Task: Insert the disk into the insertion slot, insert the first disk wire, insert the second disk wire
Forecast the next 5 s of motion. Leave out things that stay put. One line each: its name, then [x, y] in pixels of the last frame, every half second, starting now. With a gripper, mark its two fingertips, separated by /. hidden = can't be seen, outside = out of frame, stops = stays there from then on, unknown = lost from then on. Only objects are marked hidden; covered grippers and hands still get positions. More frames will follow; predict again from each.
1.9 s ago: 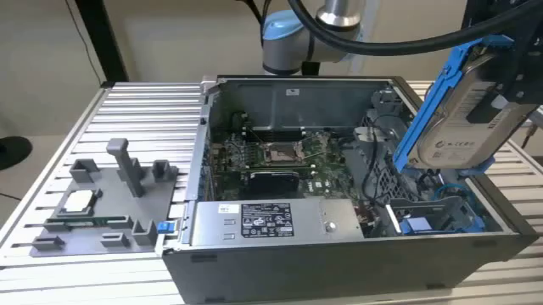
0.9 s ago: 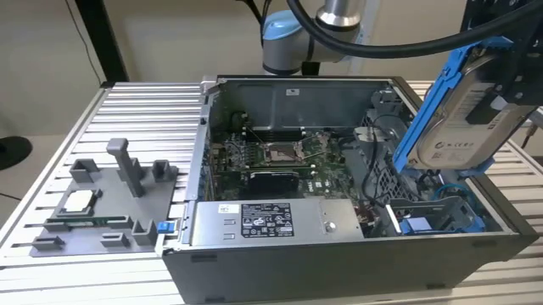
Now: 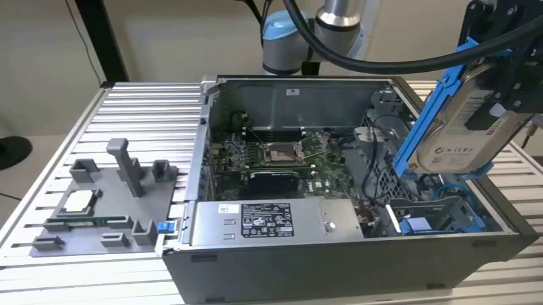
hard disk in blue caddy: [472, 118] [473, 121] [474, 123] [474, 125] [474, 126] [474, 127] [471, 132] [468, 139] [468, 146] [467, 151] [467, 154]
gripper: [467, 120]/[467, 120] [469, 123]/[469, 123] [470, 126]/[470, 126] [470, 128]/[470, 128] [470, 128]/[470, 128] [470, 129]/[470, 129] [467, 133]/[467, 133] [464, 140]/[464, 140] [463, 148]/[463, 148] [464, 154]/[464, 154] [464, 154]/[464, 154]

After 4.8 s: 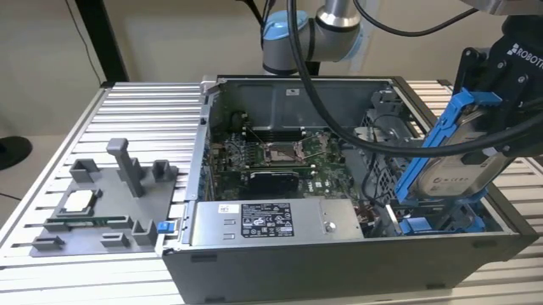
hard disk in blue caddy: [467, 153] [467, 154] [466, 157] [465, 162] [463, 167] [461, 172] [458, 177] [456, 181] [453, 186] [452, 188] [450, 190]
gripper: [464, 154]/[464, 154] [463, 155]/[463, 155] [463, 157]/[463, 157] [464, 161]/[464, 161] [461, 167]/[461, 167] [458, 172]/[458, 172] [456, 176]/[456, 176] [453, 181]/[453, 181] [450, 185]/[450, 185] [446, 190]/[446, 190] [446, 190]/[446, 190]

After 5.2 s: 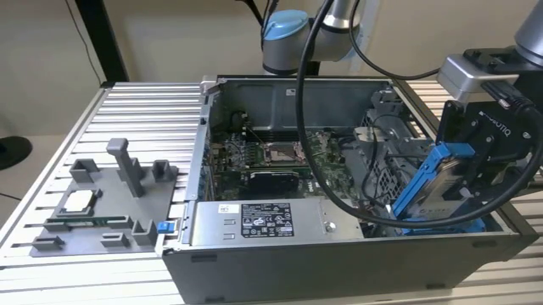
gripper: [446, 190]/[446, 190] [434, 159]/[472, 212] [434, 159]/[472, 212] [434, 159]/[472, 212] [446, 190]/[446, 190] [446, 190]/[446, 190] [445, 188]/[445, 188] stops

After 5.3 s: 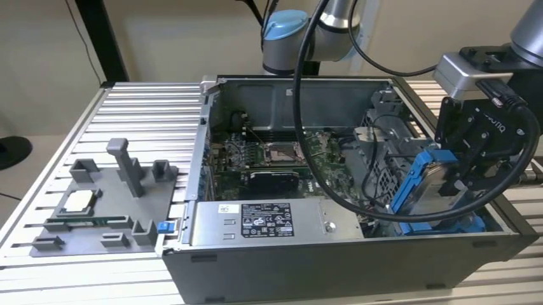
hard disk in blue caddy: [440, 194] [431, 208] [419, 226] stops
gripper: [443, 184]/[443, 184] [443, 184]/[443, 184] [431, 154]/[467, 206] [431, 154]/[467, 206] [431, 154]/[467, 206] [431, 154]/[467, 206] [432, 153]/[468, 205] [435, 147]/[472, 200] [439, 140]/[479, 193] [444, 133]/[485, 186] [445, 130]/[488, 183]

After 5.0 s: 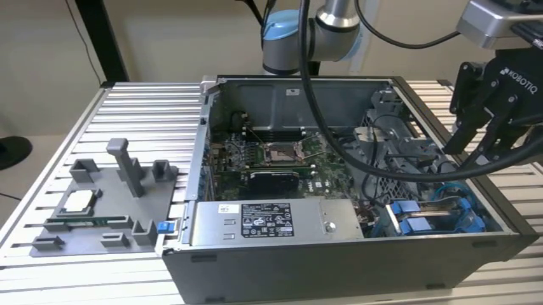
gripper: [445, 130]/[488, 183] [447, 128]/[490, 181] [450, 122]/[494, 175] [445, 116]/[487, 166] [437, 113]/[476, 161] [435, 117]/[473, 164] [432, 119]/[471, 166] [430, 121]/[470, 168] [428, 123]/[469, 170] [423, 127]/[464, 174] [417, 131]/[457, 178]

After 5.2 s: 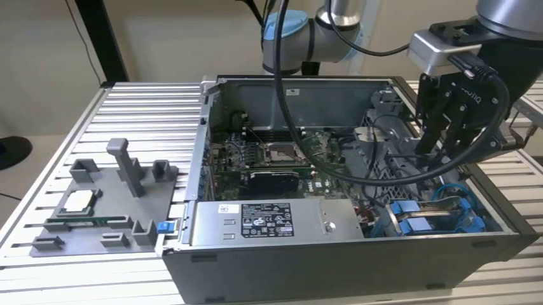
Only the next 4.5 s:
gripper: [415, 132]/[454, 179] [414, 133]/[453, 180] [414, 133]/[452, 180] [413, 134]/[451, 181] [412, 134]/[449, 181] [424, 161]/[424, 161] [424, 160]/[424, 160] [424, 160]/[424, 160] [426, 161]/[426, 161] [430, 163]/[430, 163]

